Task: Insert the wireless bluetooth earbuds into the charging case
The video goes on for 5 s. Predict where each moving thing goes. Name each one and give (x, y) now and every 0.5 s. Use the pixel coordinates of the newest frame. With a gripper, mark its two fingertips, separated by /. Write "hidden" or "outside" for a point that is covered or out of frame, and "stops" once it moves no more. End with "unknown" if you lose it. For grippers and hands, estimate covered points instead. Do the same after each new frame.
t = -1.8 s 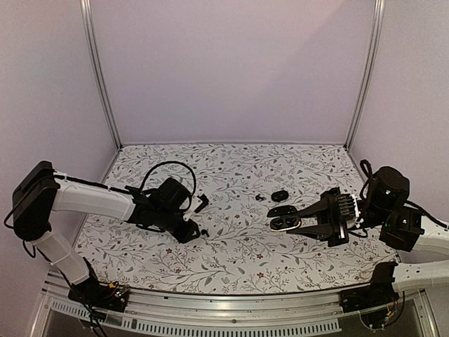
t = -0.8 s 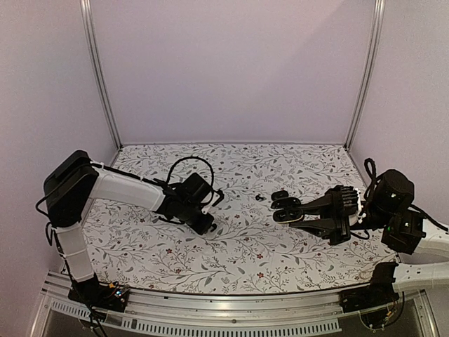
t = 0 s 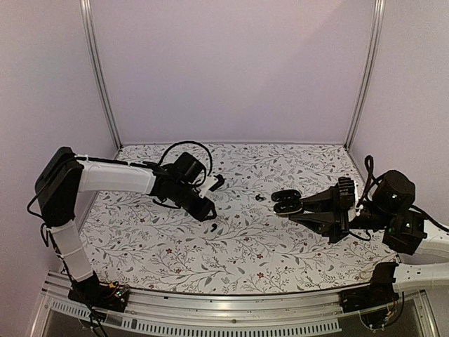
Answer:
open black charging case with gold rim: (288, 203) (286, 199) (285, 196) (284, 191) (285, 184) (283, 176) (271, 166) (261, 163) (259, 164) stops
black wireless earbud: (213, 227) (213, 227) (213, 227) (213, 224) (211, 191) (211, 161) (223, 152) (236, 155) (245, 156) (250, 157) (250, 156)
robot's left gripper: (208, 211)/(215, 217) (210, 219)/(216, 223) (214, 224)/(218, 227) (216, 225)/(218, 226) (213, 209)/(215, 210) (208, 143)/(211, 144) (217, 128)/(220, 130) (237, 145)/(239, 148) (246, 150)/(248, 154) (249, 151)/(252, 155) (248, 147)/(250, 150)
robot's right gripper: (290, 215)/(290, 204) (288, 205)/(289, 196) (288, 204)/(289, 196) (286, 203)/(288, 195) (288, 196)/(292, 189) (280, 186)/(283, 180) (263, 176)/(265, 169) (261, 174)/(262, 167) (259, 176)/(260, 168) (256, 179)/(258, 171) (259, 180)/(259, 171)

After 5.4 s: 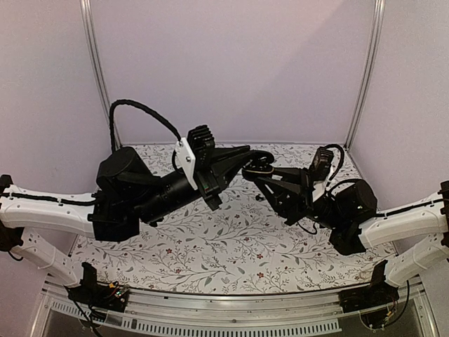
open black charging case with gold rim: (258, 164) (258, 162) (284, 153) (293, 164) (293, 164) (295, 164) (297, 165) stops
black wireless earbud: (250, 160) (246, 286) (169, 308) (168, 308) (168, 308) hidden (166, 310) (165, 310) hidden hidden hidden
robot's left gripper: (250, 150)/(252, 152) (248, 147)/(251, 152) (210, 198)/(222, 214) (181, 277)/(192, 286) (162, 307)/(174, 314) (165, 307)/(175, 314) (165, 303)/(173, 308) (165, 305)/(171, 309) (164, 308)/(173, 314) (168, 309)/(173, 313) (173, 299)/(177, 301)
robot's right gripper: (257, 178)/(258, 170) (258, 174)/(259, 167) (282, 162)/(286, 159) (290, 172)/(294, 169) (290, 172)/(294, 169) (293, 171)/(297, 167) (295, 174)/(298, 170) stops

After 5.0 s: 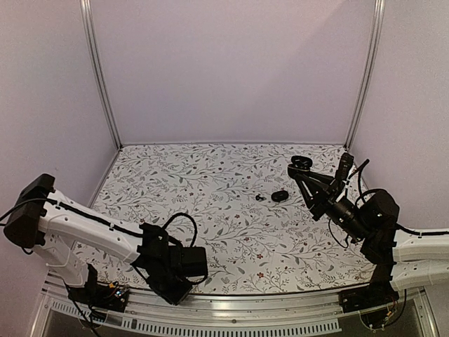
open black charging case with gold rim: (300, 166) (301, 166) (303, 166) (304, 165) (305, 165) (306, 166) (300, 172) (289, 181) (275, 190) hidden hidden
black wireless earbud: hidden hidden hidden (196, 254) (196, 256) (196, 256) hidden hidden (241, 171) hidden hidden
robot's left gripper: (173, 299)/(177, 301) (188, 255)/(192, 257) (195, 247)/(202, 254) (198, 250)/(206, 255) (194, 252)/(201, 256) (195, 252)/(199, 255) (195, 244)/(198, 246) (210, 171)/(214, 174) (244, 164)/(248, 169) (263, 182)/(266, 188) (263, 183)/(266, 189)
robot's right gripper: (297, 175)/(301, 172) (297, 176)/(301, 172) (300, 174)/(303, 171) (301, 175)/(304, 171) (302, 174)/(306, 171) (303, 175)/(307, 171) (302, 175)/(306, 172) (284, 189)/(287, 184) (276, 202)/(277, 195) stops

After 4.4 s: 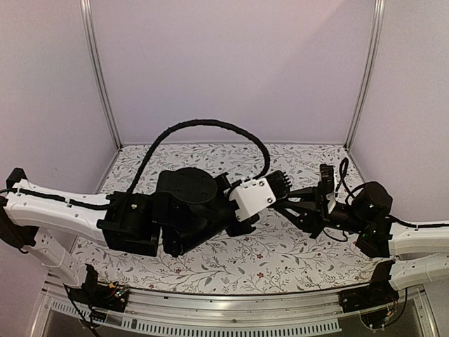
open black charging case with gold rim: hidden hidden hidden (278, 191) (279, 190) (281, 190) (283, 191) (283, 198) (282, 204) (281, 206) (288, 199)
black wireless earbud: hidden hidden hidden hidden hidden hidden hidden (276, 200) (275, 207) (275, 209) (282, 202)
robot's left gripper: (263, 183)/(266, 189) (263, 183)/(266, 189) (265, 184)/(268, 190) (267, 188)/(269, 194) (268, 187)/(271, 195) (272, 188)/(279, 204) (254, 163)/(267, 185) (251, 169)/(264, 191) (258, 180)/(269, 203) (260, 184)/(271, 205) (258, 181)/(269, 203)
robot's right gripper: (276, 203)/(276, 196) (277, 204)/(277, 196) (278, 205)/(277, 198) (279, 203)/(278, 196) (280, 202)/(279, 195) (281, 201)/(280, 194) (284, 202)/(283, 195) (287, 210)/(285, 201) (285, 215)/(283, 206) (285, 217)/(283, 208) (287, 214)/(285, 205)

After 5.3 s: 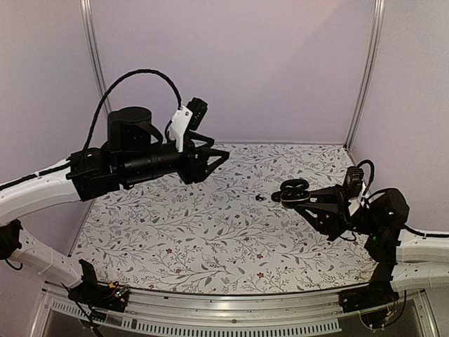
open black charging case with gold rim: (295, 193) (298, 191) (302, 189) (305, 188) (304, 188) (302, 190) (302, 190) (303, 190) stops
black wireless earbud: (288, 195) (291, 193) (295, 191) (299, 188) (298, 189) (296, 190) (296, 190) (297, 191) stops
black wireless earbud: (260, 198) (260, 198) (260, 198) (260, 198) (260, 201) (255, 212) (239, 235) (237, 237) (237, 239) (236, 236) (234, 230)
robot's left gripper: (215, 144)/(229, 156) (228, 167)/(239, 174) (251, 175)/(257, 178) (256, 186)/(260, 188) (257, 193)/(262, 196) (256, 207)/(259, 210) (241, 229)/(243, 233) (228, 205)/(232, 210) (235, 237)/(237, 240) (234, 240)/(235, 242) (226, 228)/(228, 230)
robot's right gripper: (297, 204)/(296, 196) (304, 195)/(304, 188) (306, 195)/(307, 188) (306, 197)/(306, 191) (305, 198)/(306, 191) (303, 199)/(304, 193) (303, 199)/(304, 193) (304, 199)/(305, 193) stops

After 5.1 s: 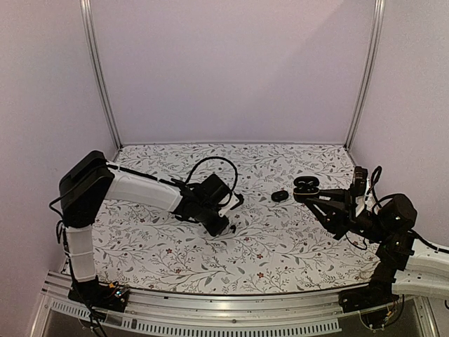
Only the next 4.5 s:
robot's left gripper: (221, 223)/(224, 227) (230, 207)/(240, 215) (229, 218)/(240, 225) (229, 224)/(238, 229) (237, 227)/(244, 232) (236, 226)/(243, 231) (237, 229)/(243, 233) (235, 228)/(242, 234) (236, 230)/(242, 234) (238, 231)/(242, 234)

